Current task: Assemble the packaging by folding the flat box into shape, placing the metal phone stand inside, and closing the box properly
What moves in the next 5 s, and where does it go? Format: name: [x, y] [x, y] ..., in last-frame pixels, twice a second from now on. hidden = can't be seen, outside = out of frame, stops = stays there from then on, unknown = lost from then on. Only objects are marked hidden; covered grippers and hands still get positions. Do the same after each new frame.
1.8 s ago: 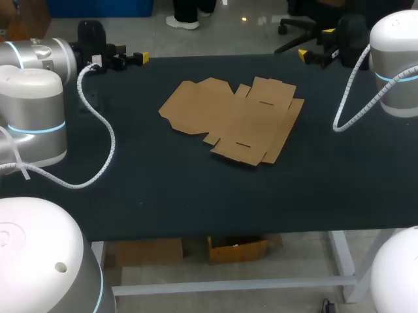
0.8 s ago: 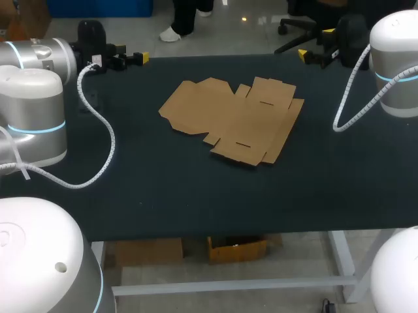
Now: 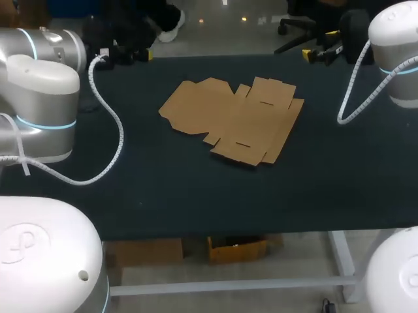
robot's left gripper: [135, 52] [137, 57] [137, 67] [138, 69] [138, 69] [146, 79] [153, 88] [156, 92] [152, 98] [150, 102] [148, 106]
robot's right gripper: [320, 44] [326, 48] [332, 54] [332, 55] [332, 55] [331, 64] [324, 66] [316, 70] [311, 79] [304, 84] [299, 85]

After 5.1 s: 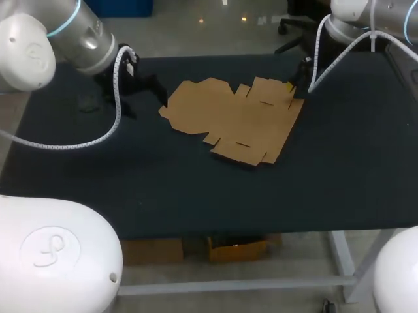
brown cardboard box blank: [236, 119] [236, 119] [235, 119] [233, 119] [231, 119] [230, 122] [230, 126] stops
robot's left gripper: [148, 106] [149, 107] [148, 108] [148, 110] [149, 110] [150, 110] [153, 111] [154, 110] [156, 111] [157, 115] [157, 120]
robot's right gripper: [298, 85] [293, 88] [289, 90] [289, 90] [292, 94] [293, 105] [298, 112] [303, 104] [302, 103] [297, 104] [289, 107]

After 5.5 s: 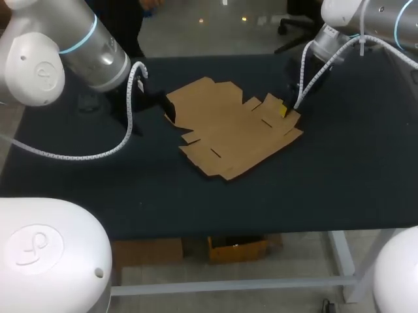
brown cardboard box blank: [230, 127] [230, 132] [230, 136] [231, 138] [231, 138] [231, 138] [230, 138] [229, 138] [229, 138] [227, 142] [226, 145]
robot's left gripper: [155, 123] [154, 127] [150, 127] [148, 129] [147, 131] [148, 129] [145, 135] [146, 136] [144, 139] [143, 141] [141, 143]
robot's right gripper: [286, 113] [288, 120] [291, 134] [296, 132] [301, 123] [296, 118] [287, 117] [286, 121] [284, 125] [288, 136] [285, 145]

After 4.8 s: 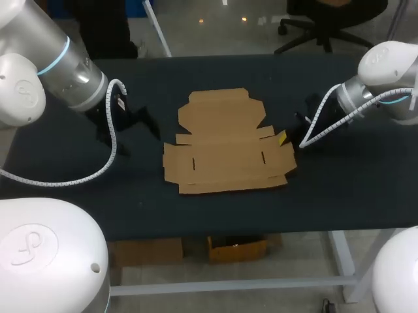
brown cardboard box blank: [226, 145] [227, 145] [228, 149] [229, 152] stops
robot's left gripper: [142, 142] [140, 143] [142, 143] [143, 143] [143, 143] [143, 144] [142, 143] [140, 135] [138, 129] [142, 124] [145, 122]
robot's right gripper: [286, 143] [286, 147] [290, 152] [290, 156] [290, 157] [291, 158] [295, 157] [311, 132] [313, 119] [311, 114] [301, 117]

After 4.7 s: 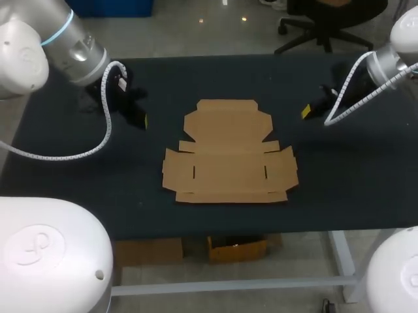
robot's left gripper: [143, 122] [146, 122] [146, 122] [149, 125] [154, 129] [159, 132] [165, 137] [167, 137] [169, 139] stops
robot's right gripper: [308, 115] [302, 117] [302, 119] [301, 125] [299, 136] [295, 137] [291, 138] [289, 142] [287, 144] stops

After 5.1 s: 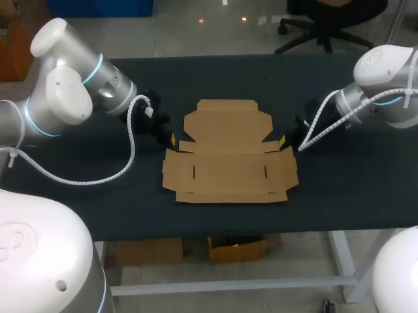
brown cardboard box blank: [229, 155] [229, 155] [229, 155] [231, 155] [232, 155] [234, 155] [235, 154] stops
robot's left gripper: [171, 141] [173, 145] [175, 147] [177, 147] [177, 147] [181, 146] [182, 145] [182, 144] [186, 141] stops

